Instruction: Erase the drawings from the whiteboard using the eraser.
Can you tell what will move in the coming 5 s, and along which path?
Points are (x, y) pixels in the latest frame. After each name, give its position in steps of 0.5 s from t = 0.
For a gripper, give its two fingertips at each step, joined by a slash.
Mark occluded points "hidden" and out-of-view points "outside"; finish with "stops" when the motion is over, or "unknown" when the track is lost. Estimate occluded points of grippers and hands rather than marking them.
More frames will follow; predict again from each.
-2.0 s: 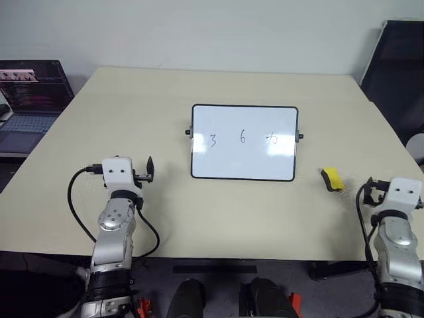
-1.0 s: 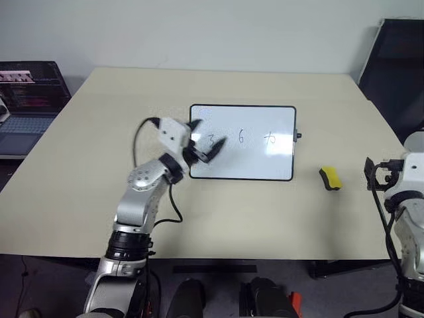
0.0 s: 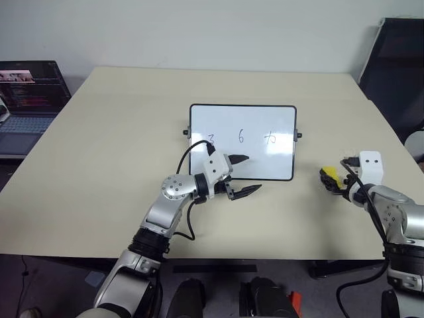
yellow and black eraser: (331, 178) (334, 177) (333, 171) (328, 129) (297, 120) (285, 122) (272, 123) (285, 121) (268, 147) (268, 144) (268, 133)
left gripper: (249, 157)/(262, 185) (247, 157)/(260, 184) (245, 154)/(259, 182) (225, 142)/(245, 163) (225, 144)/(245, 165) (224, 144)/(244, 164) (223, 143)/(243, 164) (223, 143)/(243, 164) (220, 144)/(240, 165) stops
right gripper: (320, 172)/(343, 160) (323, 169)/(338, 167) (323, 163)/(337, 161) (318, 122)/(332, 121) (286, 114)/(301, 113) (274, 117)/(288, 114) (262, 120)/(276, 116) (274, 119)/(288, 113) (258, 146)/(272, 141) (258, 142)/(271, 138) (258, 131)/(272, 127)

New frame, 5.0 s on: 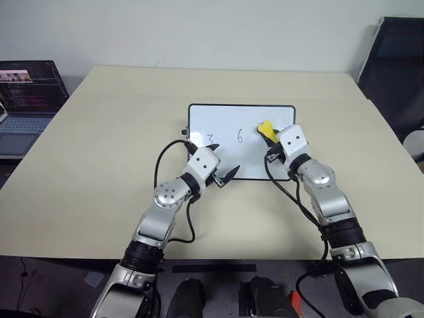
yellow and black eraser: (268, 133) (276, 142) (288, 151) (293, 158) (280, 141) (246, 131) (244, 122) (246, 123) (244, 148) (254, 124) (252, 121)
left gripper: (220, 144)/(240, 165) (220, 146)/(240, 167) (219, 148)/(239, 169) (221, 148)/(240, 169) (219, 148)/(240, 168) (209, 144)/(231, 164) stops
right gripper: (258, 131)/(272, 127) (267, 140)/(280, 135) (279, 150)/(291, 145) (286, 158)/(297, 152) (273, 142)/(284, 134) (238, 133)/(248, 125) (235, 124)/(246, 117) (237, 125)/(248, 118) (235, 151)/(242, 142) (245, 126)/(254, 118) (244, 123)/(253, 115)

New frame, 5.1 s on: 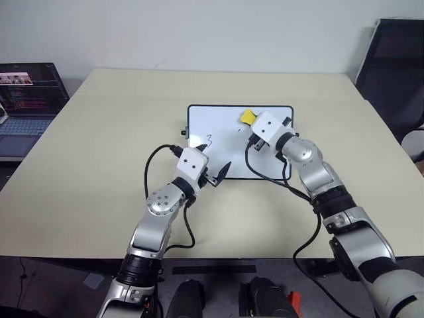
yellow and black eraser: (252, 121) (247, 145) (259, 151) (286, 159) (281, 149) (256, 124) (221, 118) (218, 129) (216, 142) (221, 150) (226, 125)
left gripper: (207, 144)/(231, 161) (207, 143)/(231, 160) (208, 145)/(232, 161) (212, 147)/(235, 165) (209, 148)/(232, 165) (189, 153)/(215, 167) (180, 150)/(206, 164) (182, 149)/(209, 162) stops
right gripper: (243, 123)/(252, 115) (239, 148)/(246, 138) (251, 154)/(259, 145) (280, 161)/(290, 153) (274, 151)/(284, 143) (249, 126)/(259, 118) (215, 122)/(225, 112) (211, 133)/(219, 123) (208, 146)/(214, 136) (213, 154)/(217, 142) (217, 129)/(224, 117)

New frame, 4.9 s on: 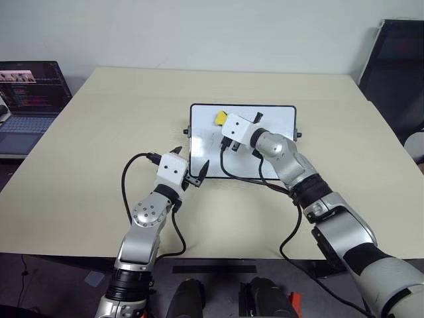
yellow and black eraser: (227, 121) (223, 142) (224, 144) (217, 130) (214, 148) (218, 150) (207, 151) (214, 131) (215, 147) (216, 134) (217, 136)
right gripper: (218, 125)/(225, 113) (214, 146)/(220, 134) (215, 148)/(221, 135) (209, 134)/(215, 121) (206, 151)/(212, 139) (210, 154)/(216, 142) (199, 156)/(202, 144) (205, 135)/(209, 124) (206, 152)/(209, 140) (207, 138)/(212, 127) (208, 140)/(212, 129)

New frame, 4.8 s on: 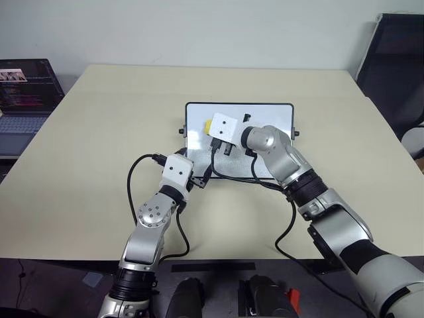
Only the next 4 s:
yellow and black eraser: (217, 129) (217, 146) (259, 124) (310, 131) (337, 153) (335, 172) (329, 177) (331, 178) (333, 178)
left gripper: (187, 148)/(213, 162) (190, 146)/(216, 161) (219, 148)/(240, 168) (253, 154)/(267, 180) (267, 159)/(277, 188) (268, 163)/(277, 193) stops
right gripper: (207, 133)/(213, 122) (208, 150)/(211, 139) (250, 127)/(259, 117) (300, 133)/(310, 125) (327, 150)/(339, 142) (324, 165)/(339, 160) (319, 170)/(333, 167) (320, 171)/(335, 164) (321, 174)/(337, 154)

